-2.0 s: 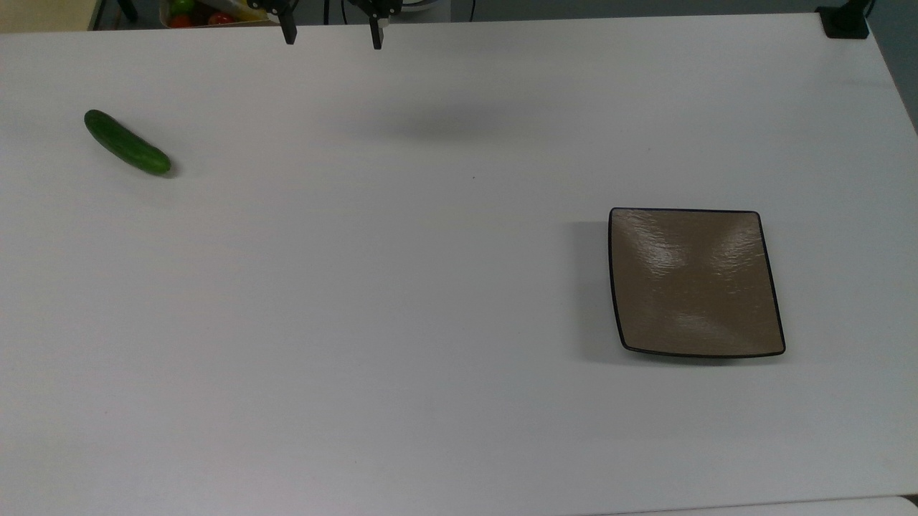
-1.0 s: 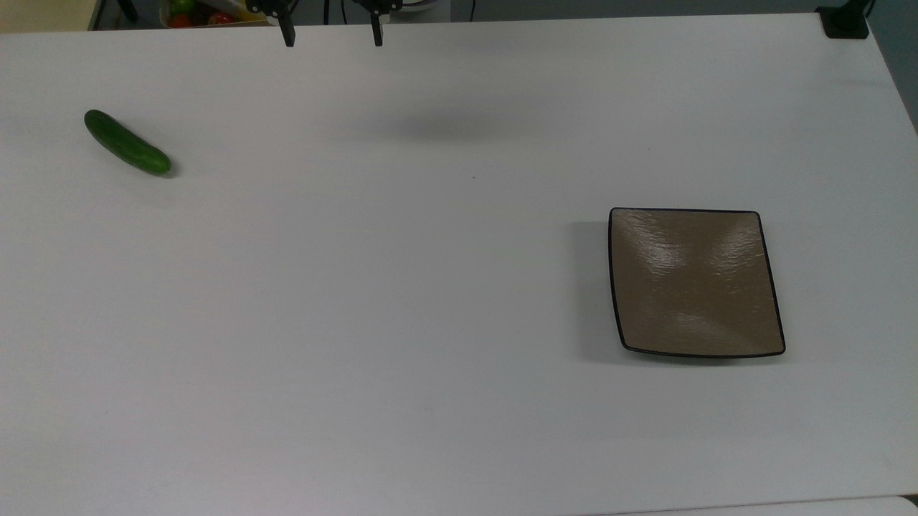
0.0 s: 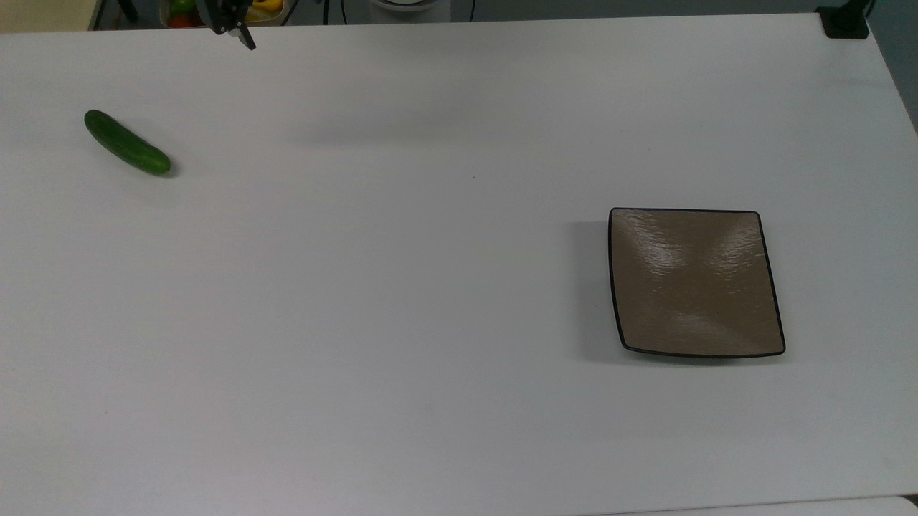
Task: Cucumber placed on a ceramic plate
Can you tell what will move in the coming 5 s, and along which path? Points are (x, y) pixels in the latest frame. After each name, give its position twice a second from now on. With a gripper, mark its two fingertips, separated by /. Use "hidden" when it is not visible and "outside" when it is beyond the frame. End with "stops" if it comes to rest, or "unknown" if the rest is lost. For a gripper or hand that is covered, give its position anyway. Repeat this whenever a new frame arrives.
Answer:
green cucumber: (128, 143) (128, 143) (128, 143) (128, 143) (128, 143) (128, 143) (128, 143) (130, 141) (124, 129) (135, 90) (191, 63)
black two-finger gripper: (252, 49)/(324, 7) (193, 58)/(263, 17) (136, 84)/(205, 47) (108, 122)/(177, 88) (105, 152)/(165, 118) (112, 165)/(169, 130) (119, 165)/(165, 136) (128, 161)/(153, 144) (120, 149)/(147, 133) (129, 113)/(158, 96) (184, 82)/(218, 68)

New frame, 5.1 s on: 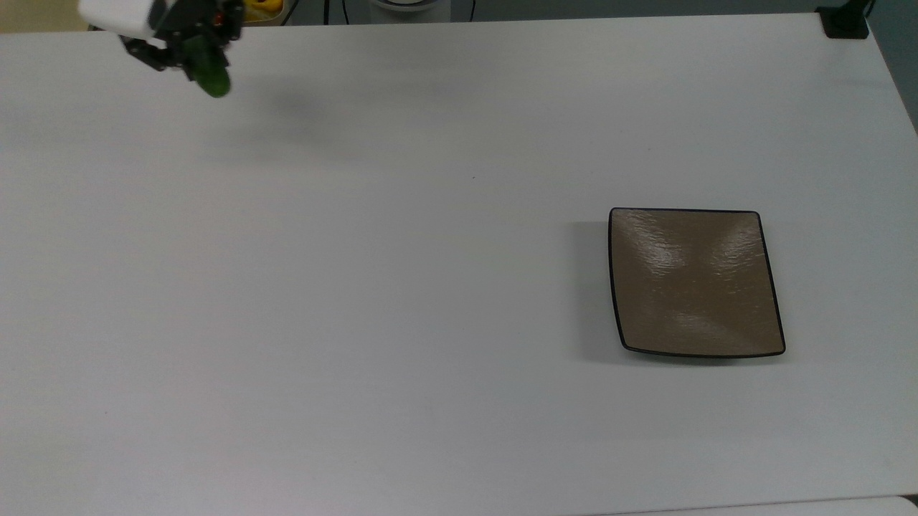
green cucumber: (198, 60) (321, 85) (485, 108) (600, 161) (678, 217) (694, 260) (688, 299) stops
black two-finger gripper: (191, 79)/(225, 66) (309, 102)/(347, 93) (466, 127)/(507, 118) (583, 188)/(626, 180) (661, 244)/(703, 235) (678, 285)/(717, 275) (670, 292)/(729, 279) (638, 256)/(720, 238) (565, 172)/(654, 157) (463, 44)/(552, 42) outside

